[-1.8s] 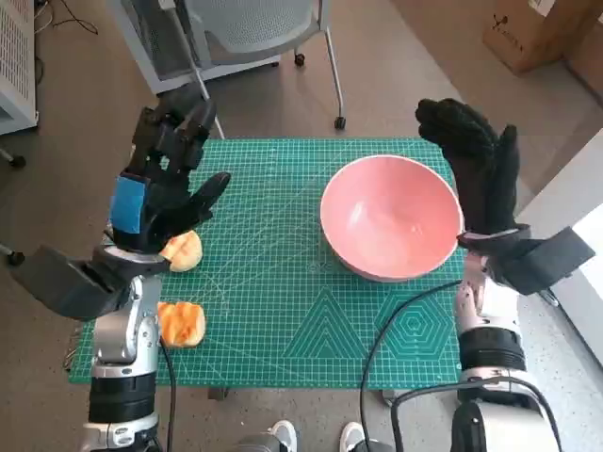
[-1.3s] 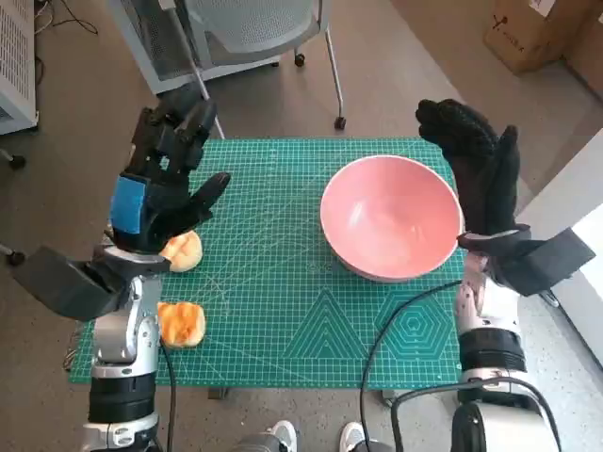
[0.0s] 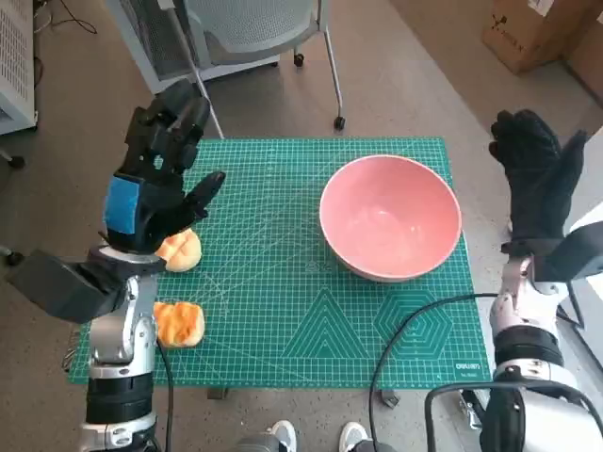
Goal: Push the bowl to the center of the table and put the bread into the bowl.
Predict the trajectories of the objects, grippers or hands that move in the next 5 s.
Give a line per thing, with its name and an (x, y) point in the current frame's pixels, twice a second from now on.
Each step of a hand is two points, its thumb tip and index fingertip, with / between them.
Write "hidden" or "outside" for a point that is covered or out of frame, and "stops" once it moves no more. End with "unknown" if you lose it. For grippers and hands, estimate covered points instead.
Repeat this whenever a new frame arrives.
pink bowl: (391, 218) (391, 218) (370, 225) (345, 232) (319, 238) (305, 241) stops
hand on the left: (222, 174)/(204, 100) (218, 174)/(200, 97) (209, 182)/(190, 110) (197, 189)/(176, 117) (187, 193)/(163, 120) (180, 196)/(155, 123) (171, 231)/(155, 147) (160, 284)/(158, 184) (148, 337)/(161, 221) (149, 366)/(177, 256) (154, 371)/(183, 273)
hand on the right: (582, 133)/(523, 111) (516, 147)/(479, 143) (471, 156)/(435, 157) (434, 153)/(399, 157) (404, 144)/(369, 150) (387, 132)/(353, 138) (402, 119)/(361, 120) (430, 108)/(380, 99) (459, 96)/(399, 79) (461, 93)/(399, 75) (460, 92)/(398, 75)

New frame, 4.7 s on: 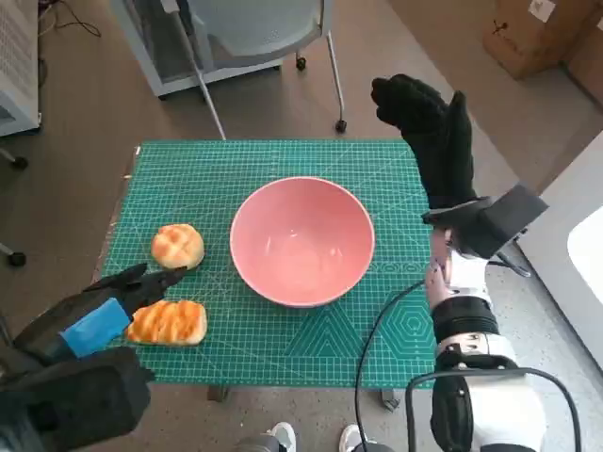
long striped bread: (166, 322) (166, 322) (166, 322) (166, 322) (167, 322) (174, 300) (185, 243) (259, 205) (306, 207) (312, 222) (309, 238)
hand on the left: (151, 375)/(185, 270) (157, 368)/(182, 274) (163, 361)/(180, 278) (168, 355)/(179, 282) (168, 349)/(185, 290) (171, 325)/(192, 272) (175, 270)/(206, 209) (242, 229)/(282, 172) (288, 230)/(331, 178) (280, 235)/(322, 171) (262, 239)/(302, 158)
hand on the right: (459, 92)/(397, 75) (461, 91)/(399, 74) (464, 90)/(401, 73) (466, 90)/(403, 73) (466, 91)/(404, 75) (466, 92)/(403, 76) (464, 94)/(402, 79) (466, 99)/(404, 83) (483, 105)/(421, 88) (486, 108)/(425, 90) (485, 110)/(424, 91)

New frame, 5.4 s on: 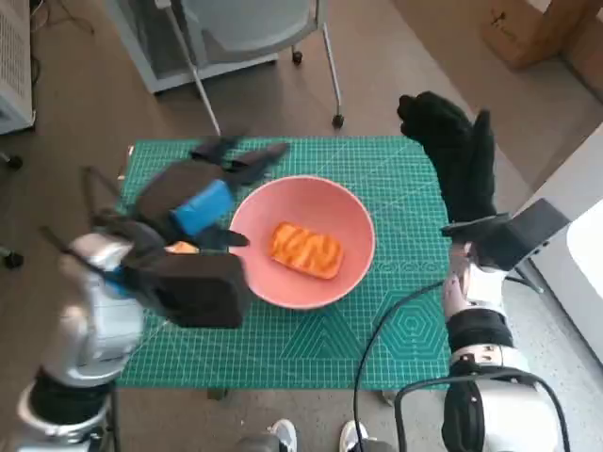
round bread bun: (176, 248) (176, 248) (176, 248) (176, 248) (176, 248) (176, 248) (176, 245) (176, 242) (187, 200) (231, 172) (289, 191)
hand on the left: (248, 242)/(286, 148) (151, 252)/(188, 162) (153, 266)/(179, 183) (167, 268)/(188, 189) (181, 269)/(196, 196) (188, 267)/(204, 207) (184, 263)/(204, 215) (184, 260)/(203, 215) (190, 222)/(218, 184) (227, 197)/(267, 160) (285, 214)/(328, 183)

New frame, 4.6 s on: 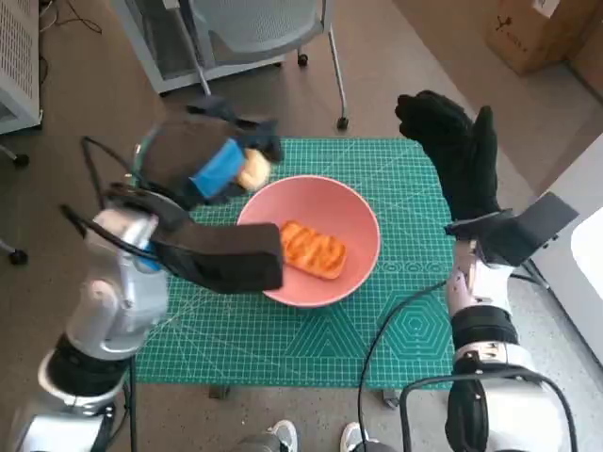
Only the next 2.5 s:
round bread bun: (241, 168) (292, 194) (304, 208) (320, 220) (330, 224) (330, 224)
hand on the left: (236, 193)/(278, 155) (287, 217)/(332, 183) (292, 234)/(347, 179) (290, 241)/(335, 155) (269, 225)/(274, 115) (243, 203)/(207, 75)
hand on the right: (486, 107)/(425, 91) (489, 115)/(427, 98) (494, 116)/(433, 97) (494, 119)/(433, 99) (486, 118)/(424, 98) (478, 117)/(416, 96)

